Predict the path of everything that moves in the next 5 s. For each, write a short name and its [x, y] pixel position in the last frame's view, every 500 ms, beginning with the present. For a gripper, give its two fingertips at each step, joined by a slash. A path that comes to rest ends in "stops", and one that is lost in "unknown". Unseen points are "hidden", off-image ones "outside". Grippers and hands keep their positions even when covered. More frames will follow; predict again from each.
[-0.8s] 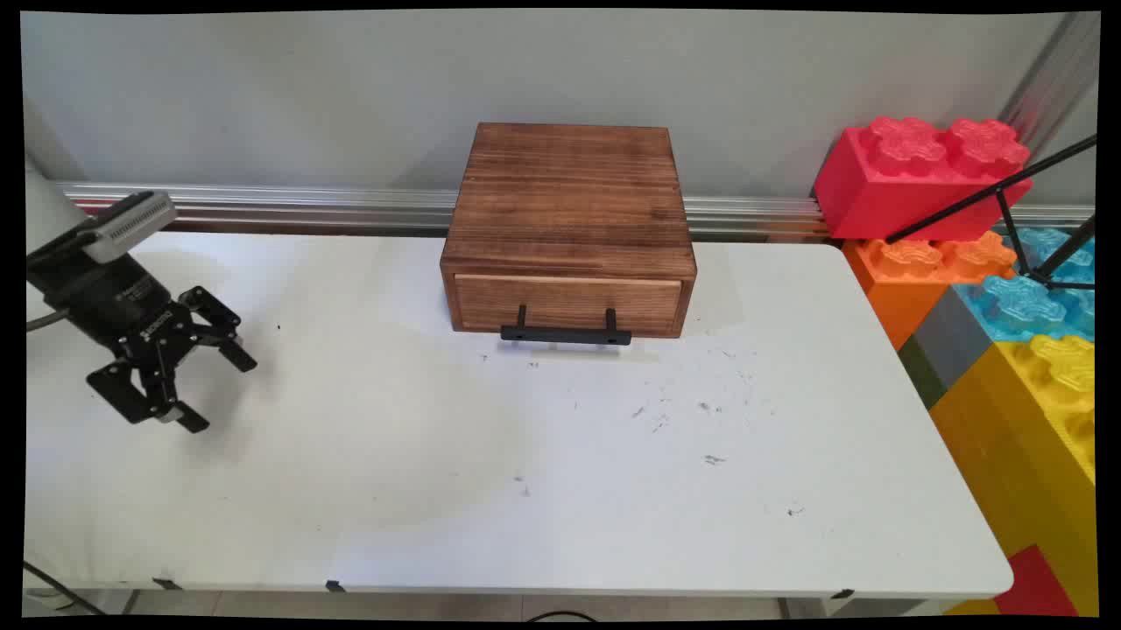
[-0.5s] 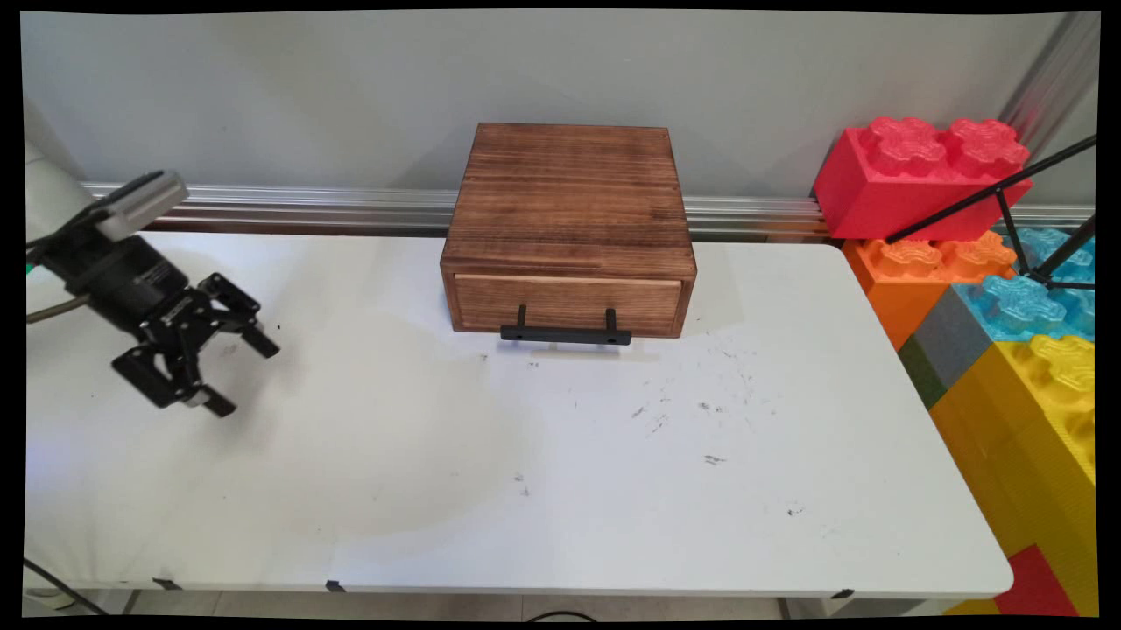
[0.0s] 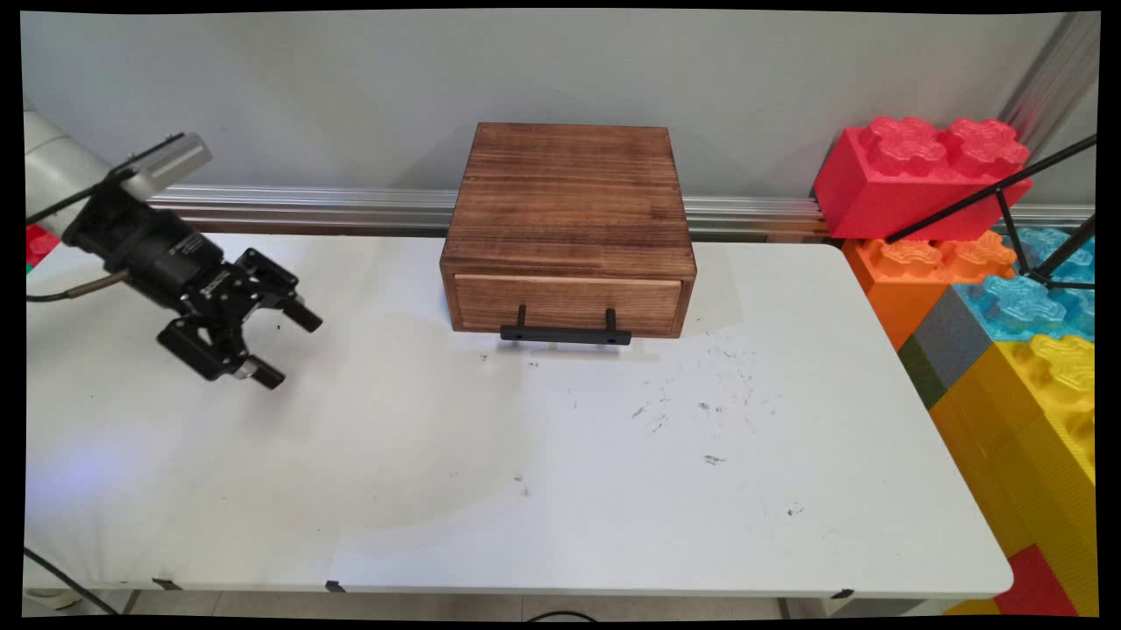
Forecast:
black two-finger gripper: [315, 326]/[278, 382] [338, 307]/[305, 362] [386, 302]/[357, 358] [438, 291]/[415, 350] [485, 276]/[473, 336] [514, 278]/[507, 340] [536, 287]/[531, 350] [558, 297]/[555, 360] [569, 310]/[568, 371] [573, 318]/[573, 377] [573, 324]/[575, 382]

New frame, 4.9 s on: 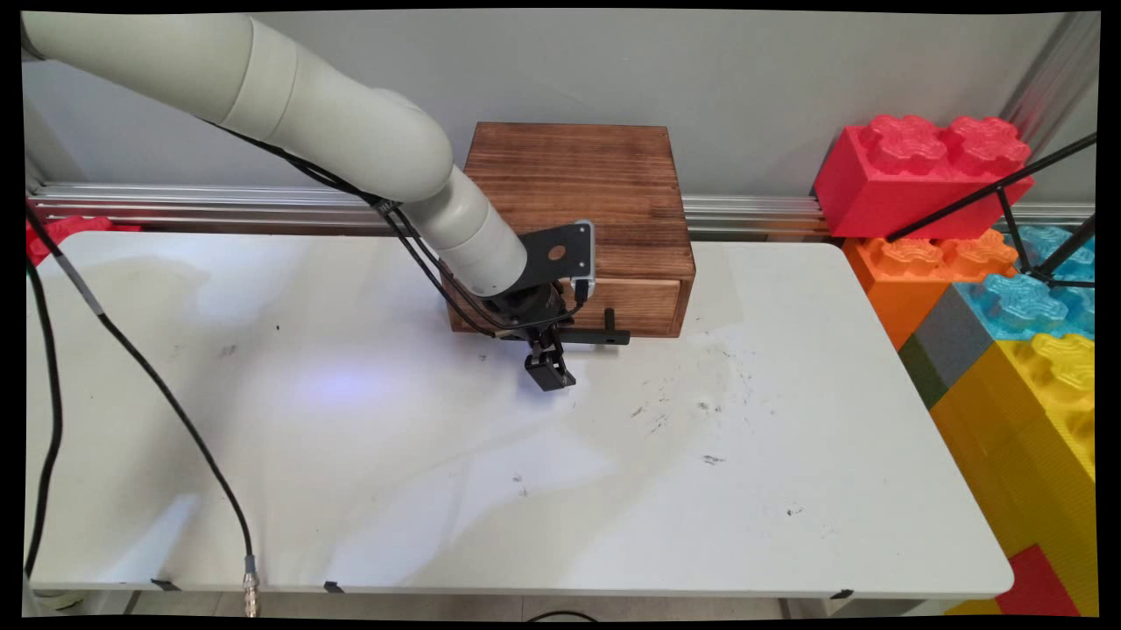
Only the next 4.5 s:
wooden drawer with black handle: [569, 236] [569, 236] [569, 237] [569, 238] [568, 248] [567, 262] [567, 287] [567, 310] [566, 334] [566, 349]
blue snack packet: hidden hidden hidden hidden hidden [571, 283] [571, 306] [570, 331] [569, 355] [569, 370]
black two-finger gripper: [573, 324]/[575, 382] [575, 326]/[577, 385] [575, 329]/[577, 389] [573, 333]/[575, 394] [571, 348]/[573, 411] [568, 368]/[570, 434] [564, 398]/[566, 467] [566, 429]/[564, 504] [567, 460]/[562, 541] [567, 480]/[561, 564]

